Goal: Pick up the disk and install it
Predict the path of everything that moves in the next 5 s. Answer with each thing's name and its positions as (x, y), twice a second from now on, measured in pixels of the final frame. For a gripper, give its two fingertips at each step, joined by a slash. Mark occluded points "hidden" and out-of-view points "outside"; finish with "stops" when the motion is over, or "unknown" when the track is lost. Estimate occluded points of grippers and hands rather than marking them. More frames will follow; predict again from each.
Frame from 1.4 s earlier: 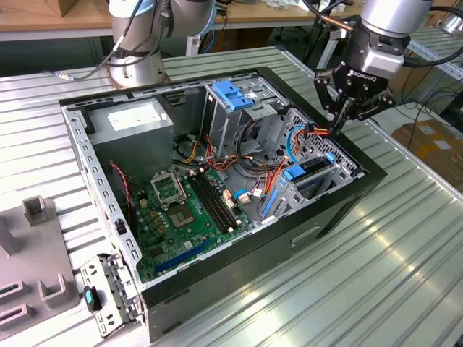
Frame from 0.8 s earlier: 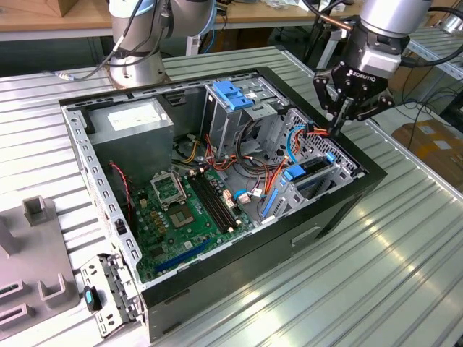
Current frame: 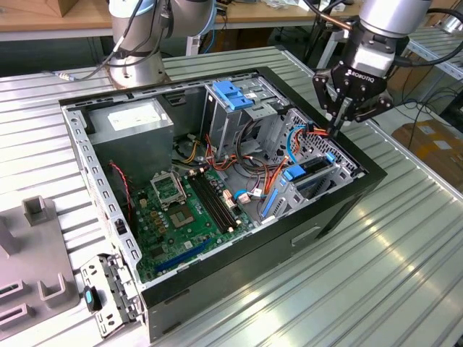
gripper: (331, 129)/(335, 130) (331, 129)/(335, 131) (331, 130)/(334, 131) (330, 130)/(334, 132) (330, 131)/(333, 132) (327, 132)/(331, 134) (324, 133)/(328, 135) (323, 135)/(327, 137) (322, 136)/(326, 139) (321, 138)/(324, 140) (320, 139)/(323, 141)

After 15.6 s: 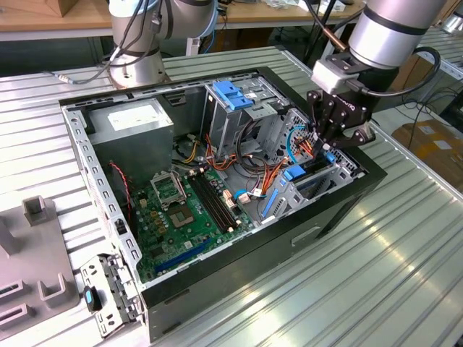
gripper: (320, 152)/(320, 153) (318, 153)/(318, 153) (317, 152)/(317, 152) (317, 147)/(318, 147) (315, 146)/(316, 146) (317, 137)/(317, 137) (318, 133)/(318, 133) (313, 128)/(314, 128) (313, 124)/(314, 124) (312, 120)/(312, 120) (306, 118)/(315, 125)

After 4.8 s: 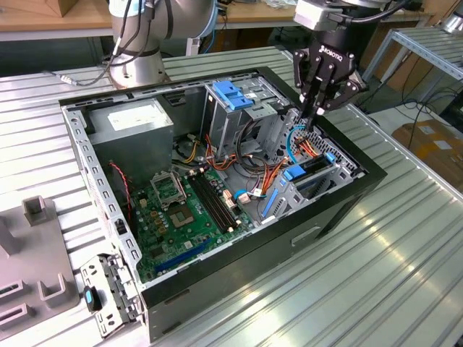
gripper: (309, 119)/(312, 121) (306, 120)/(314, 126) (307, 124)/(315, 129) (312, 127)/(312, 127) (312, 127)/(313, 127) (312, 127)/(313, 127) (311, 127)/(314, 129) (309, 128)/(315, 132) (309, 131)/(314, 134) stops

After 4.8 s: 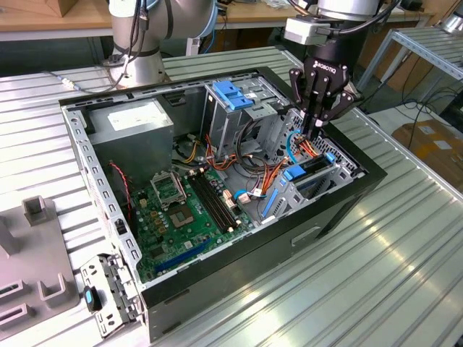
gripper: (309, 133)/(315, 136) (310, 134)/(316, 137) (312, 136)/(315, 137) (315, 141)/(318, 142) (313, 141)/(316, 143) (313, 142)/(315, 144) (313, 145)/(316, 147) (314, 149)/(317, 151) (314, 150)/(316, 152) (314, 154)/(316, 156) (313, 153)/(315, 156)

